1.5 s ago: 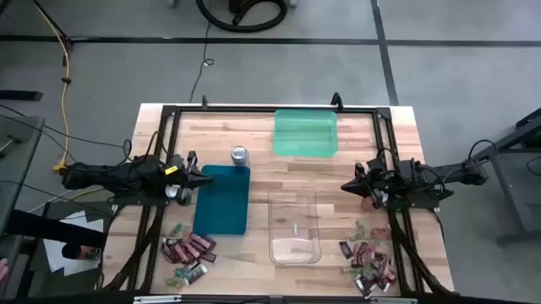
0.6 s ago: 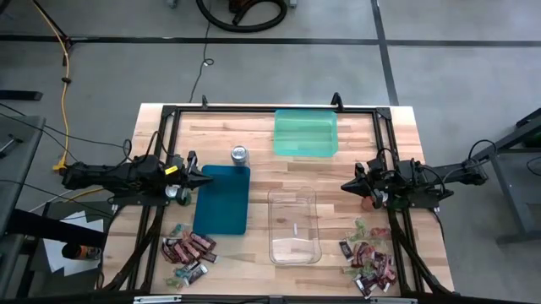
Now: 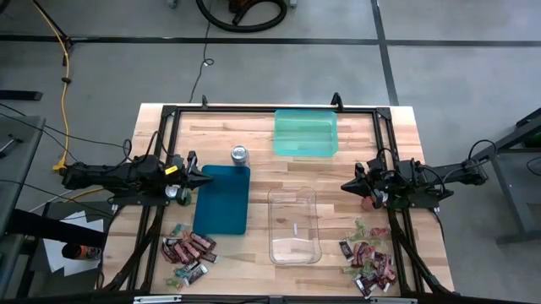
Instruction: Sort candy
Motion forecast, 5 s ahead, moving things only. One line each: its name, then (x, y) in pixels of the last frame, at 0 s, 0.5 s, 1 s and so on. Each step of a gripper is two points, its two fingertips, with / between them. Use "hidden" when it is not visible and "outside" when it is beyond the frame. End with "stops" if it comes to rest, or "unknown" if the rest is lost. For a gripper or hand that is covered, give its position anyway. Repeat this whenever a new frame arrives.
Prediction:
red-brown wrapped candy bar: (192, 249) (192, 249) (192, 249) (192, 249) (192, 249) (192, 249) hidden hidden hidden (260, 193) (272, 170)
robot's left gripper: (213, 180)/(213, 180) (213, 180)/(213, 180) (188, 150)/(188, 150) (232, 184)/(232, 184) (214, 241)/(212, 242) (181, 283)/(177, 288) (188, 256)/(185, 264) (197, 248)/(195, 255) (192, 261)/(191, 261) (249, 208)/(249, 208) (296, 135)/(296, 135)

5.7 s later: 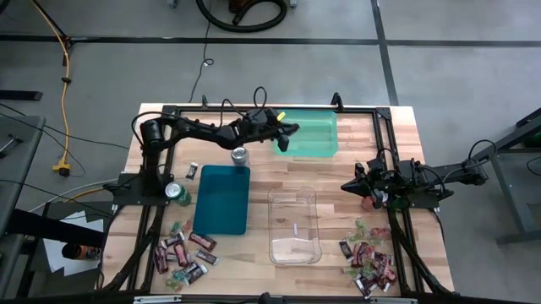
red-brown wrapped candy bar: (295, 128) (299, 129) (304, 132) stops
robot's left gripper: (294, 128)/(295, 130) (296, 131)/(301, 136) (303, 128)/(308, 137) (283, 137)/(284, 148) (241, 142)/(242, 151) (228, 139)/(227, 148) stops
robot's right gripper: (341, 189)/(341, 189) (341, 189)/(341, 189) (341, 188)/(341, 188) (356, 155)/(356, 155) (354, 145)/(354, 145) (325, 150)/(327, 145) (323, 157)/(326, 149) (336, 202)/(340, 197) (362, 259)/(371, 254) (354, 256)/(363, 255) (357, 254)/(361, 253)

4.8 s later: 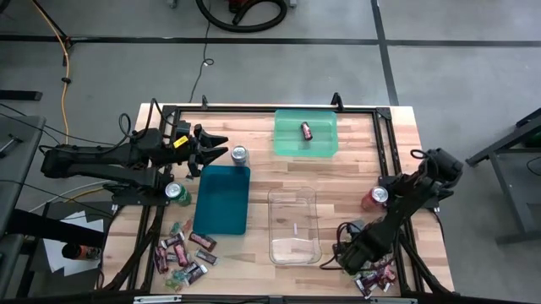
red-brown wrapped candy bar: hidden hidden (325, 142) (321, 137) (314, 130) stops
robot's left gripper: (228, 140)/(228, 149) (228, 140)/(228, 149) (228, 140)/(228, 149) (228, 140)/(228, 148) (228, 140)/(228, 148) (228, 140)/(227, 148) (228, 140)/(227, 148) (228, 144)/(227, 152) (228, 140)/(227, 147) (207, 204)/(204, 216) (180, 244)/(172, 255)
robot's right gripper: (355, 255)/(361, 254) (359, 253)/(359, 253) (338, 175)/(338, 175) (315, 126)/(315, 126) (319, 130)/(319, 130) (315, 131)/(315, 131) (313, 135)/(320, 131) (308, 118)/(316, 112) (309, 151)/(315, 142) (311, 148)/(319, 139) (315, 146)/(323, 136)

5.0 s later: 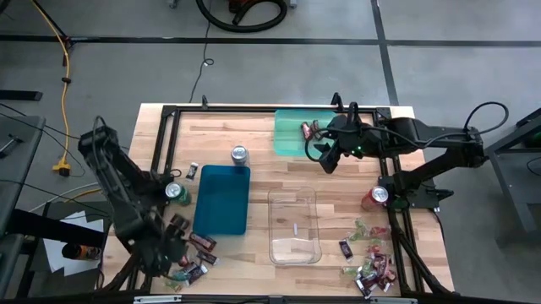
red-brown wrapped candy bar: (181, 254) hidden hidden hidden (223, 199) (257, 161) (287, 140) (291, 138) (295, 136) stops
robot's left gripper: (180, 244)/(172, 255) (188, 251)/(179, 262) (186, 252)/(179, 261) (179, 260)/(179, 261) (226, 177)/(226, 178) (257, 168)/(257, 168) (293, 125)/(293, 125) (301, 113)/(301, 113) (294, 128)/(294, 128) (294, 133)/(294, 133) (292, 133)/(298, 137)
robot's right gripper: (315, 146)/(323, 136) (315, 146)/(323, 137) (315, 146)/(323, 137) (315, 146)/(323, 136) (315, 146)/(322, 136) (314, 149)/(320, 139) (316, 142)/(323, 131) (330, 124)/(338, 115) stops

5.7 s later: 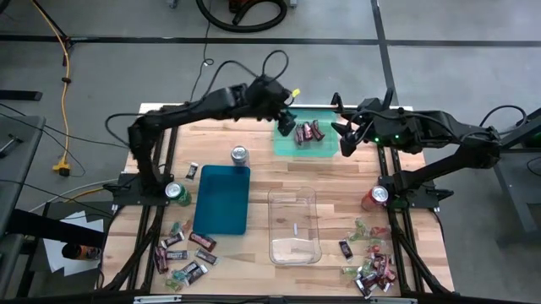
red-brown wrapped candy bar: (383, 266) (383, 266) (383, 266) (383, 266) (383, 266) hidden hidden (317, 209) (295, 179) (283, 146) (290, 123)
robot's left gripper: (287, 109)/(294, 117) (267, 151)/(270, 161) (251, 155)/(252, 165) (248, 149)/(250, 160) (249, 154)/(249, 165) (249, 150)/(250, 161) (247, 148)/(248, 159) (241, 141)/(242, 151) stops
robot's right gripper: (332, 125)/(341, 117) (334, 142)/(342, 133) (336, 182)/(342, 177) (363, 248)/(373, 239) (381, 275)/(393, 270) (378, 265)/(390, 262) (385, 264)/(386, 264) (342, 224)/(342, 224) (282, 163)/(282, 163) (280, 158)/(280, 158) (295, 105)/(295, 105)

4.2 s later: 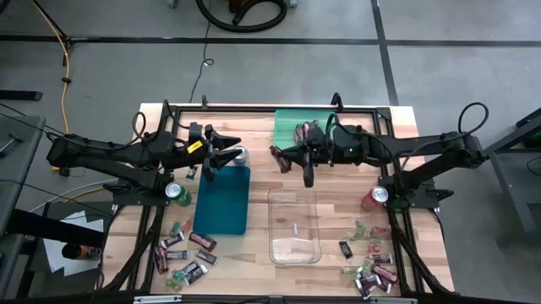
red-brown wrapped candy bar: (280, 159) (285, 138) (295, 113) (287, 126) (281, 135) stops
robot's left gripper: (241, 141)/(242, 150) (241, 141)/(242, 150) (241, 141)/(242, 150) (241, 140)/(242, 149) (241, 139)/(242, 149) (241, 140)/(242, 149) (241, 142)/(242, 152) (242, 143)/(242, 153) (211, 200)/(209, 213) (165, 253)/(155, 264) (167, 258)/(158, 267)
robot's right gripper: (280, 156)/(280, 156) (283, 140)/(283, 140) (298, 109)/(298, 109) (289, 129)/(289, 129) (286, 133)/(289, 132) (283, 117)/(293, 113) (300, 137)/(308, 129) (298, 153)/(300, 142) stops

